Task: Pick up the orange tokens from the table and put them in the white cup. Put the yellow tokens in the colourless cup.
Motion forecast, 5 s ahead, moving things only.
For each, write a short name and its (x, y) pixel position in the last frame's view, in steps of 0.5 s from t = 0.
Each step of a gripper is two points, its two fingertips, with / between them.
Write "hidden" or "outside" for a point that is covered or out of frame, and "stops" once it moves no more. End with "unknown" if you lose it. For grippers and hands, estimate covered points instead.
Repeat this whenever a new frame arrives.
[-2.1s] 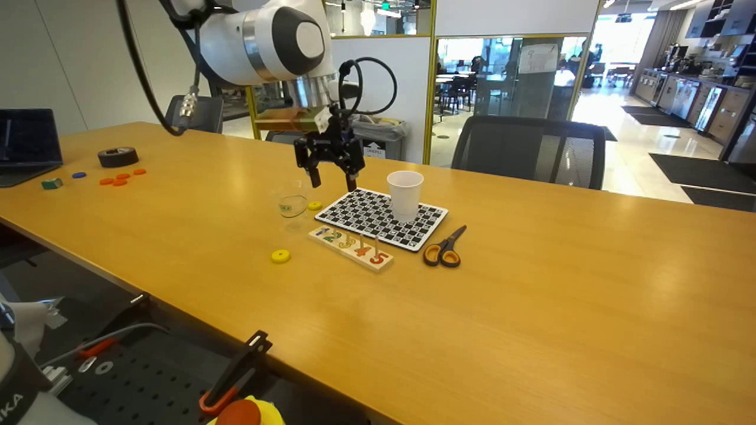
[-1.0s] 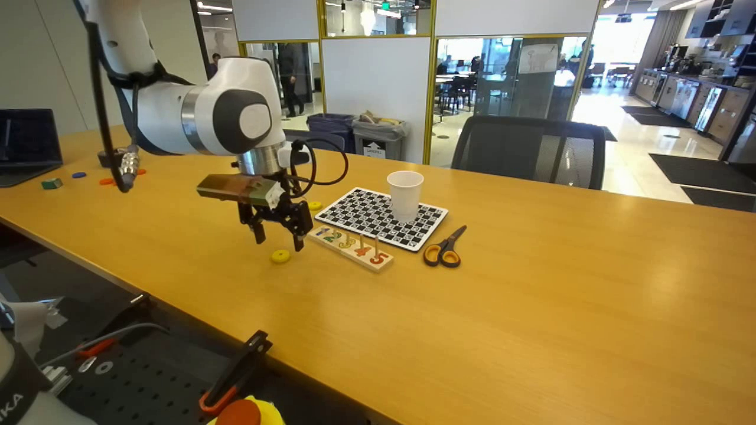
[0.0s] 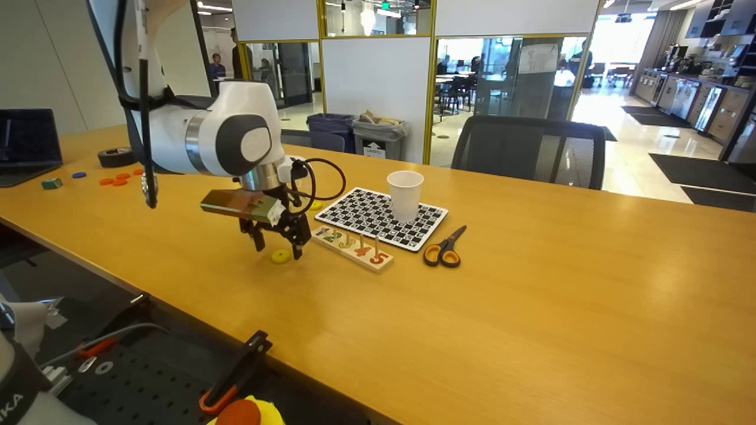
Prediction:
yellow token: (280, 255) (278, 256) (284, 252) (313, 200) (301, 173) (294, 173) (293, 184) (295, 201) (298, 219) (299, 226) (299, 226)
gripper: (297, 256)/(262, 249) (291, 258)/(265, 253) (290, 257)/(275, 254) (323, 203)/(308, 202) (314, 171)/(298, 170) (299, 176)/(283, 174) (309, 178)/(283, 175) (316, 169)/(281, 165) (323, 170)/(291, 169) (323, 194)/(292, 195) (324, 201)/(294, 203)

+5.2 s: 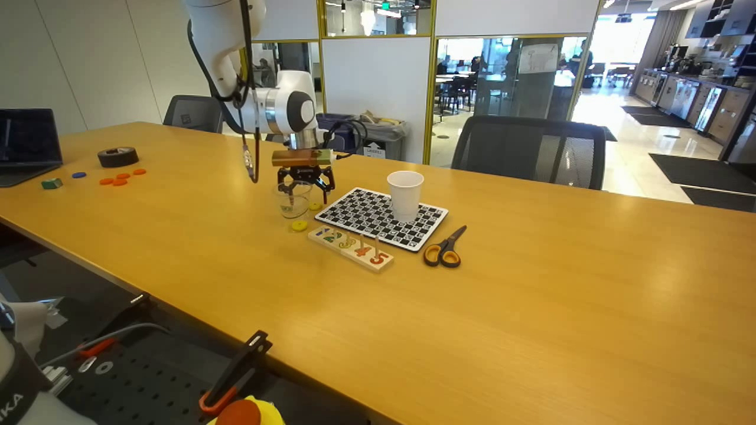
yellow token: (314, 205) (314, 205) (314, 196) (314, 185) (313, 166) (297, 174) (293, 186) (298, 206) (302, 222) stops
gripper: (325, 202)/(294, 204) (324, 204)/(297, 206) (318, 206)/(305, 207) (324, 184)/(311, 185) (322, 167)/(307, 167) (308, 177)/(291, 175) (303, 190)/(287, 188) (311, 189)/(283, 185) (327, 149)/(288, 149) (306, 112)/(264, 114) (263, 82)/(218, 87)

